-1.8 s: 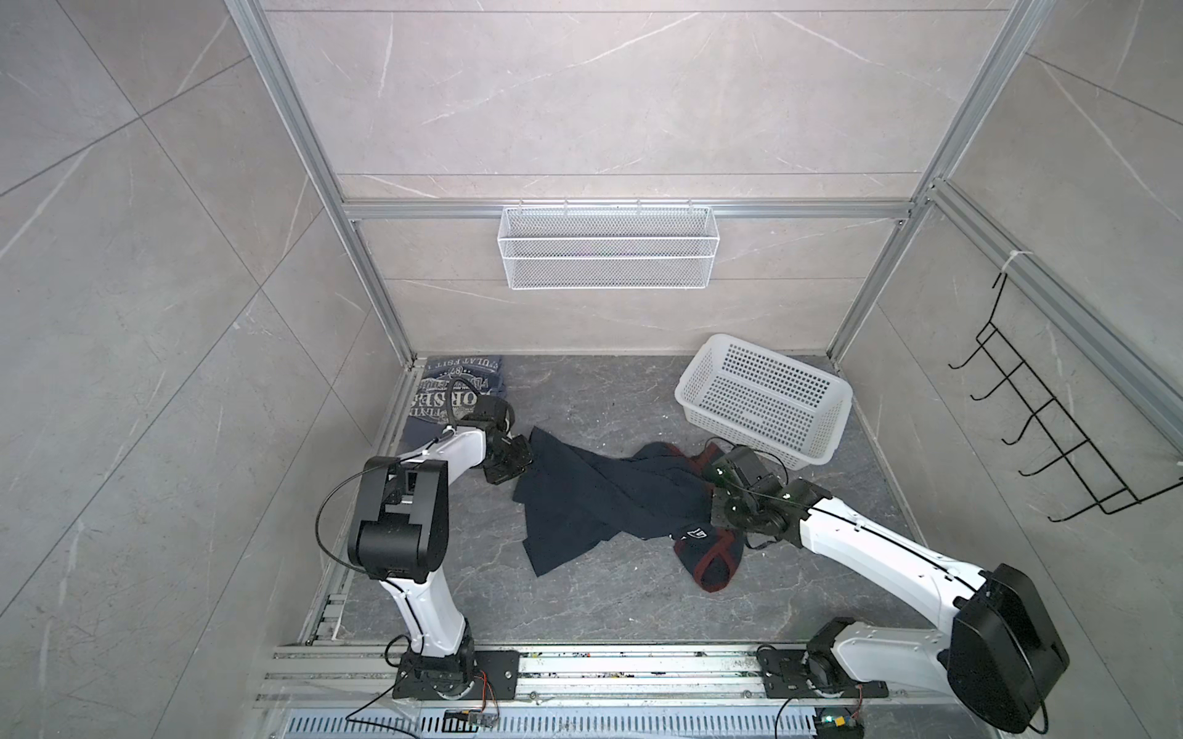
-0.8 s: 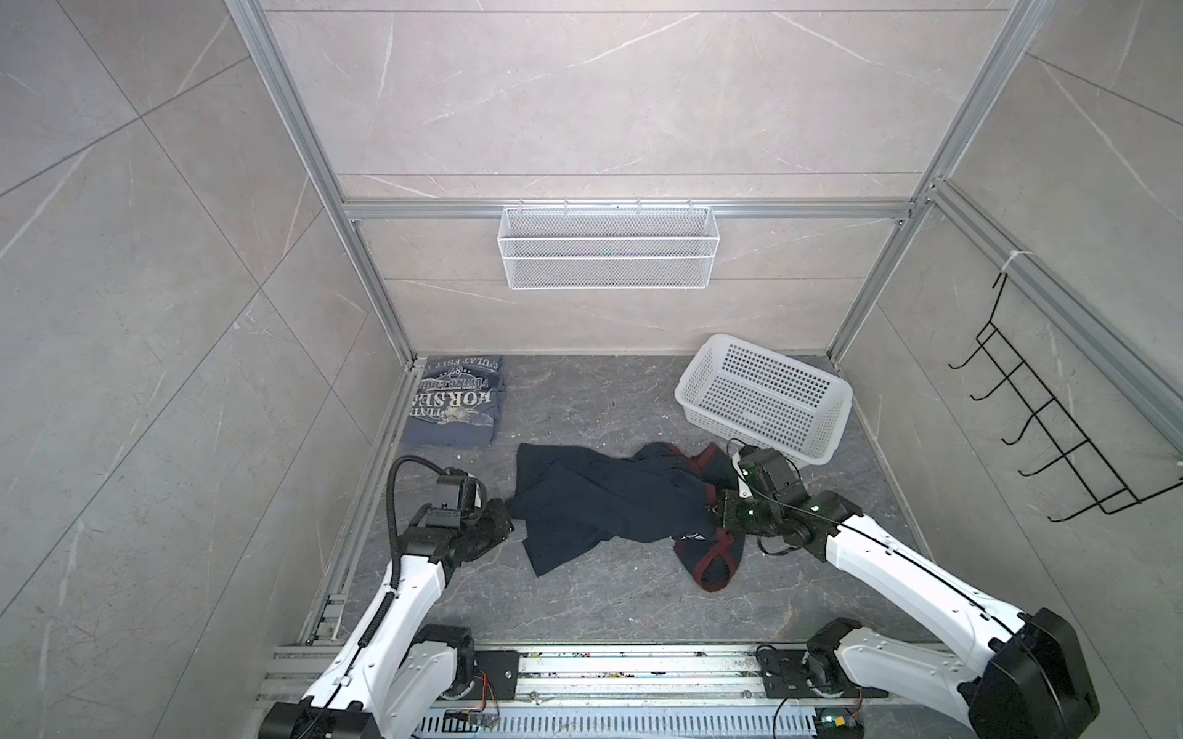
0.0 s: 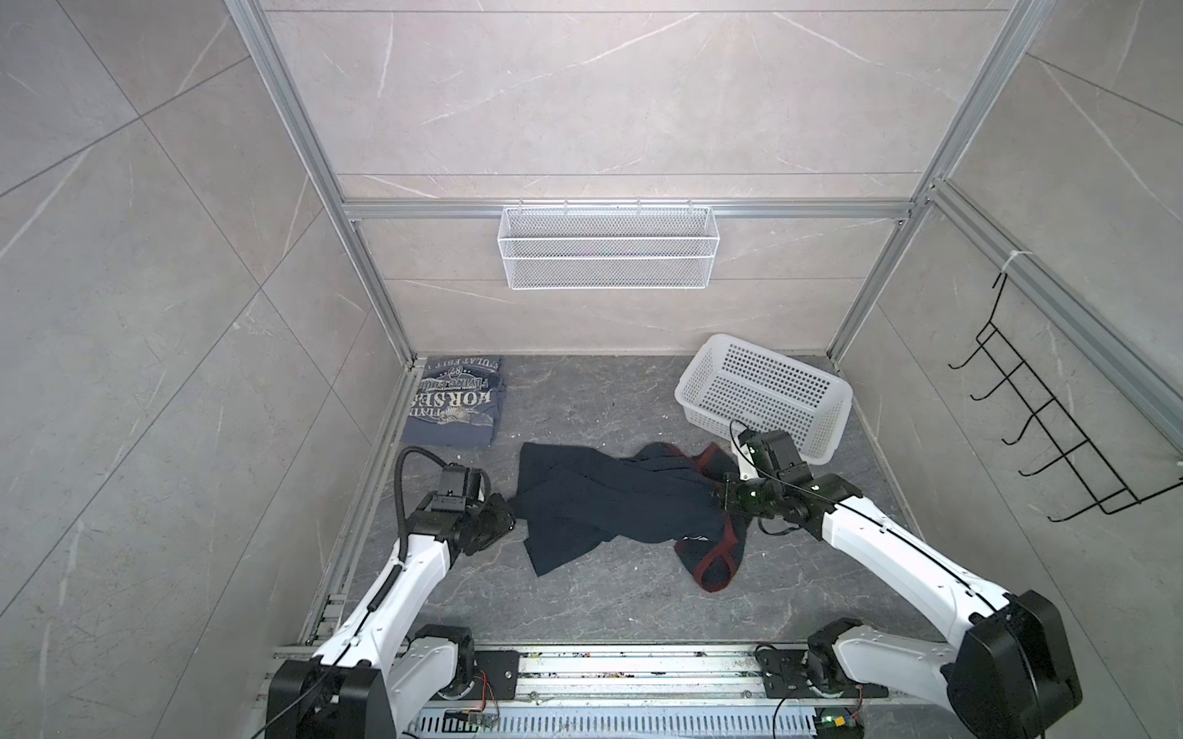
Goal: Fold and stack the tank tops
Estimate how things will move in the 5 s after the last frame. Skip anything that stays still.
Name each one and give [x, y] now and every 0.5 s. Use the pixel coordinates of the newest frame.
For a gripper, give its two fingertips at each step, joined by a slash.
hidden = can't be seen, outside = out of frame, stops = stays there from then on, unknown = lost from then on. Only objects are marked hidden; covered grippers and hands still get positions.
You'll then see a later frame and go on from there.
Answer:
navy tank top with red trim: [625, 504] [626, 504] [627, 504] [628, 504] [622, 489] [613, 470] [606, 476] [597, 493] [578, 405] [575, 418] [582, 473]
robot's left gripper: [503, 523]/[513, 515] [506, 497]/[524, 485] [517, 501]/[531, 492] [521, 489]/[528, 485] [517, 470]/[517, 470] [429, 367]/[429, 367] [427, 356]/[427, 355] [463, 416]/[464, 416] [395, 267]/[396, 267] [439, 421]/[439, 420] [472, 567]/[476, 560]
robot's right gripper: [716, 495]/[718, 495] [720, 495]/[722, 496] [720, 496]/[722, 496] [719, 498]/[721, 498] [722, 485]/[724, 486] [763, 387]/[765, 387] [733, 398]/[735, 398] [699, 446]/[701, 446] [711, 287]/[713, 287] [700, 409]/[702, 409] [693, 555]/[704, 559]

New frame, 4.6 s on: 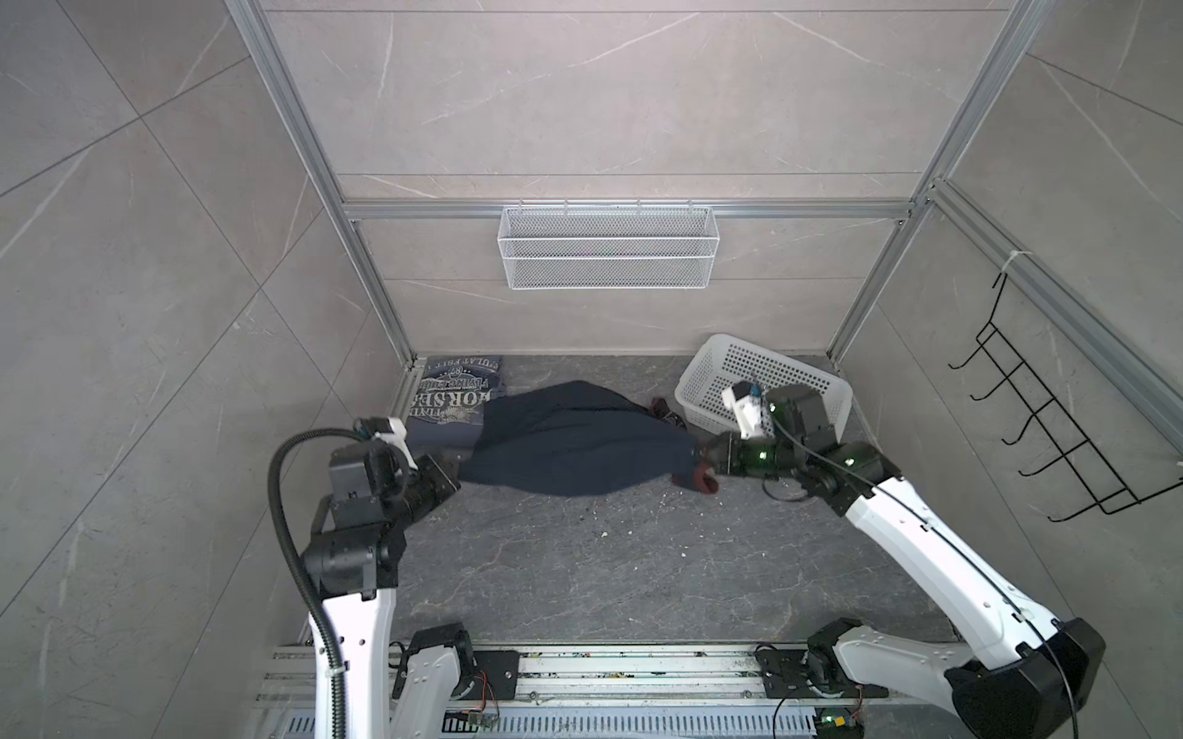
navy tank top with red trim: [577, 442] [583, 481] [586, 497] [586, 497] [589, 501] [595, 507] [600, 513] [600, 520] [597, 527] [592, 539] [589, 554]
robot's left gripper: [455, 463]/[455, 463] [460, 580]/[472, 556] [453, 510]/[474, 480] [545, 533]/[575, 516] [543, 542]/[572, 524] [507, 550]/[532, 525] [474, 586]/[501, 557] [489, 537]/[520, 513] [534, 488]/[564, 473] [512, 510]/[541, 491] [492, 521]/[523, 497]
robot's right gripper: [696, 454]/[697, 454] [689, 554]/[708, 560] [720, 491]/[747, 500] [714, 486]/[733, 496] [709, 491]/[712, 493] [744, 490]/[748, 492] [779, 523]/[781, 524] [793, 551]/[819, 573] [726, 504]/[750, 521] [720, 515]/[741, 531] [718, 508]/[742, 522]

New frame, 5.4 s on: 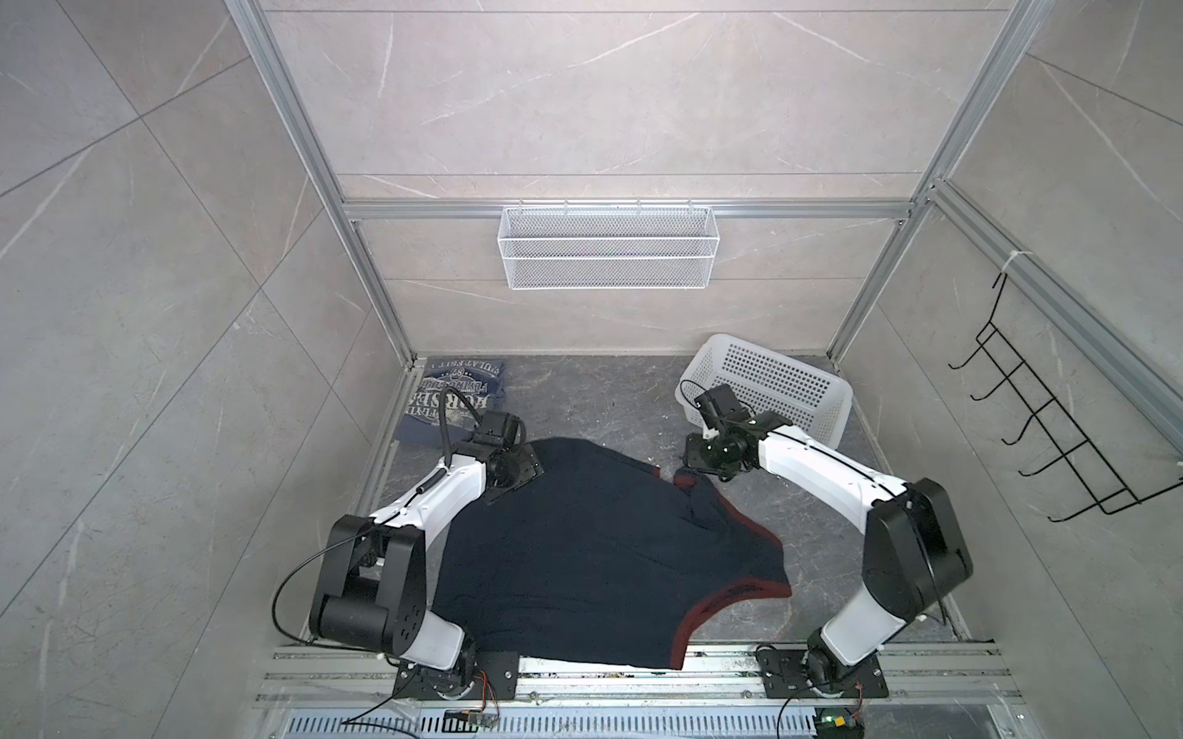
robot's left gripper: [503, 485]/[534, 466] [500, 492]/[530, 472] [491, 495]/[519, 473] [483, 492]/[509, 467] [470, 499]/[495, 472] [475, 489]/[503, 465] [555, 446]/[585, 437] [535, 452]/[565, 440] [520, 454]/[549, 441] stops
robot's right gripper: [684, 460]/[707, 464] [682, 467]/[698, 467] [694, 468]/[696, 468] [753, 455]/[755, 455] [776, 457]/[781, 460] [753, 452]/[774, 463] [699, 481]/[724, 488] [681, 493]/[713, 499] [727, 471]/[745, 479] [717, 461]/[734, 468] [704, 453]/[718, 458]

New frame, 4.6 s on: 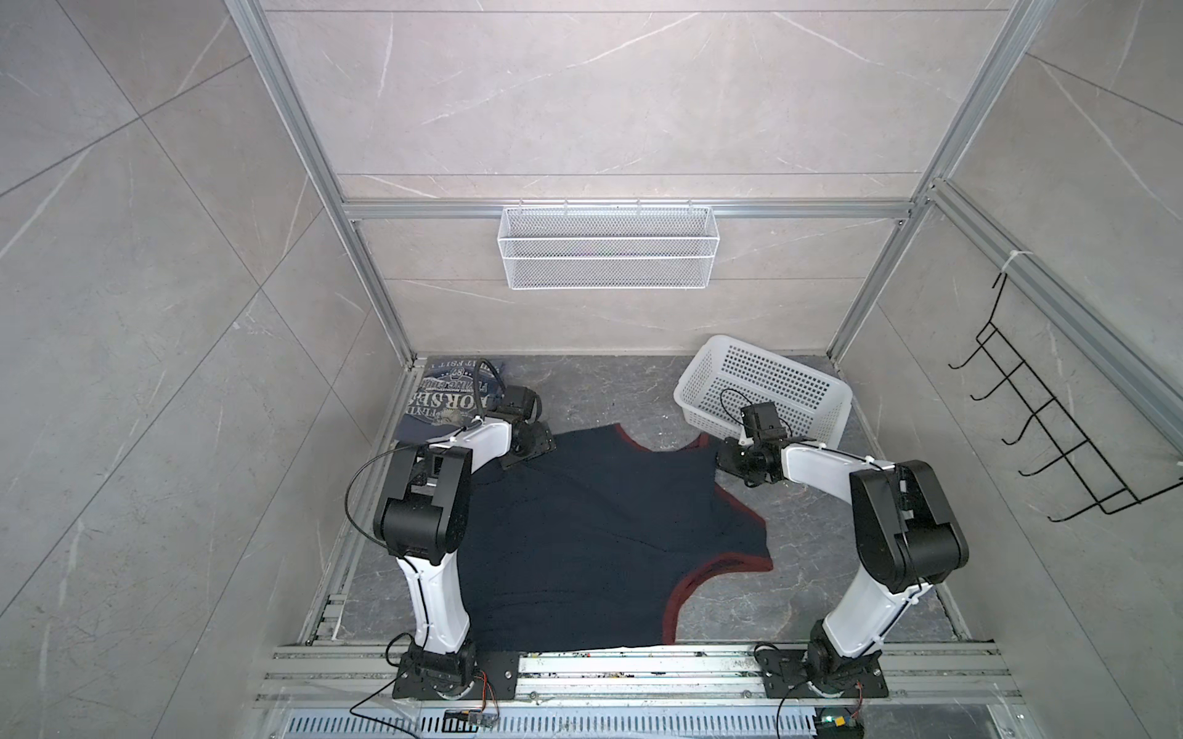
robot's left gripper: [520, 454]/[549, 441] [521, 454]/[550, 441] [520, 454]/[549, 441] [518, 454]/[548, 442] [518, 460]/[549, 446] [542, 447]/[575, 437] [548, 454]/[580, 444] [473, 430]/[507, 411] [453, 463]/[479, 441] [461, 457]/[478, 443] [465, 448]/[469, 445]
robot's right gripper: [715, 459]/[732, 466] [703, 452]/[716, 457] [721, 460]/[722, 461] [743, 460]/[745, 461] [726, 451]/[753, 457] [702, 525]/[729, 532] [737, 528]/[763, 545] [743, 488]/[771, 503] [659, 443]/[686, 446] [622, 419]/[642, 418] [627, 423]/[634, 422]

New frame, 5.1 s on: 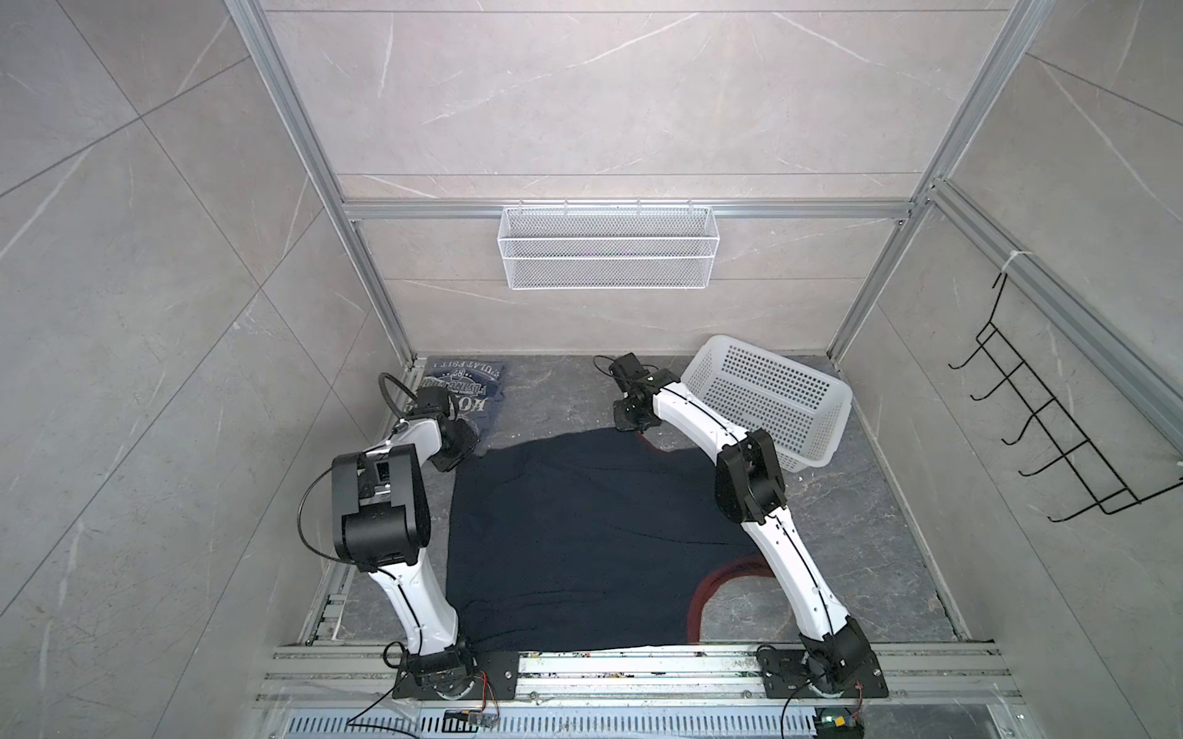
navy tank top with red trim: [603, 538] [603, 534] [603, 536] [603, 543] [603, 549] [603, 549] [603, 549] [604, 536] [602, 528] [591, 520] [580, 517]
robot's left gripper: [464, 448]/[466, 446] [456, 436]/[460, 432] [460, 449]/[473, 436] [475, 473]/[479, 469] [464, 510]/[476, 496] [465, 472]/[480, 457] [477, 471]/[483, 466] [470, 437]/[470, 437] [455, 416]/[455, 416] [438, 389]/[438, 388] [440, 405]/[440, 405]
robot's right gripper: [630, 423]/[632, 423] [643, 414]/[645, 414] [644, 418]/[646, 418] [656, 446]/[658, 446] [666, 462]/[668, 462] [667, 461]/[669, 462] [667, 461]/[669, 462] [663, 432]/[665, 432] [655, 413]/[658, 413] [645, 389]/[647, 389] [642, 423]/[644, 423]

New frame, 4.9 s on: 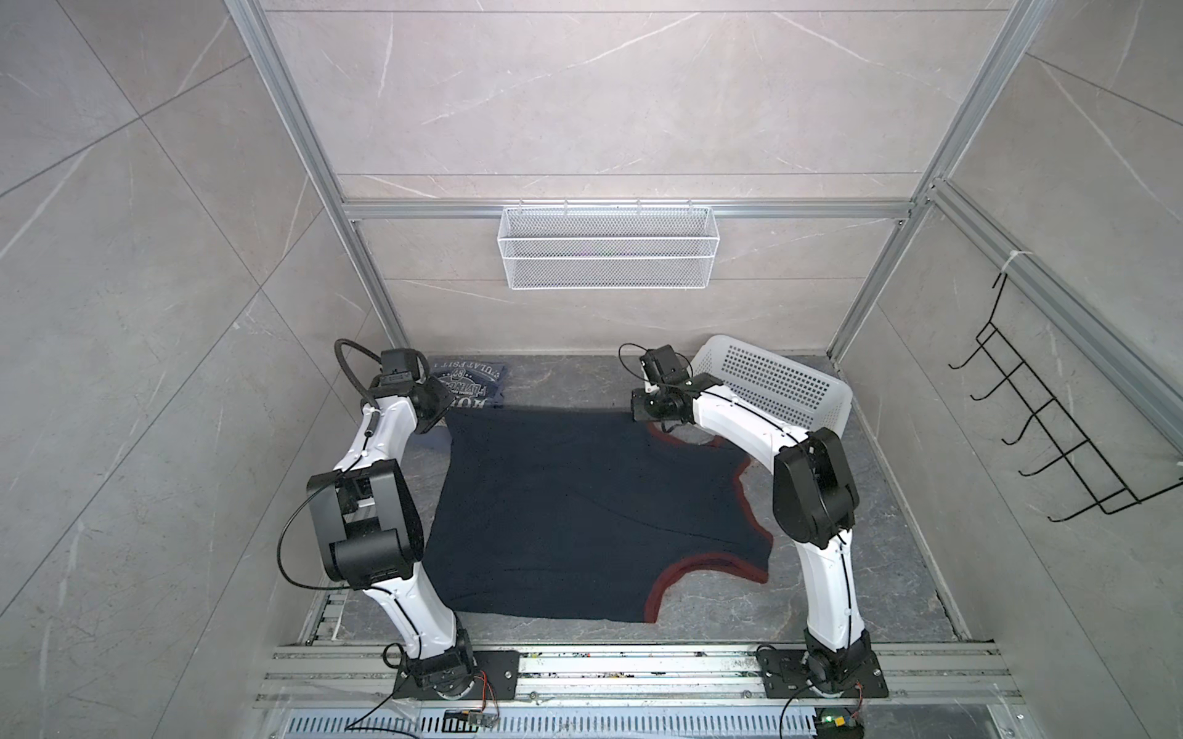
navy tank top with red trim: [580, 514] [580, 529] [580, 535] [580, 536] [580, 536] [569, 542] stops
robot's left gripper: [441, 402]/[441, 401] [432, 437]/[432, 437] [432, 490]/[434, 486] [420, 470]/[438, 445] [545, 484]/[569, 471] [516, 507]/[540, 490] [505, 514]/[529, 495] [501, 517]/[525, 498] [500, 518]/[524, 498] [482, 530]/[506, 508] [479, 530]/[502, 507]
robot's right gripper: [640, 407]/[642, 407] [647, 457]/[649, 457] [643, 497]/[657, 498] [681, 456]/[705, 462] [693, 459]/[717, 465] [688, 450]/[710, 457] [660, 434]/[679, 437] [662, 433]/[677, 434] [666, 436]/[681, 436] [669, 438]/[673, 438] [686, 432]/[688, 432]

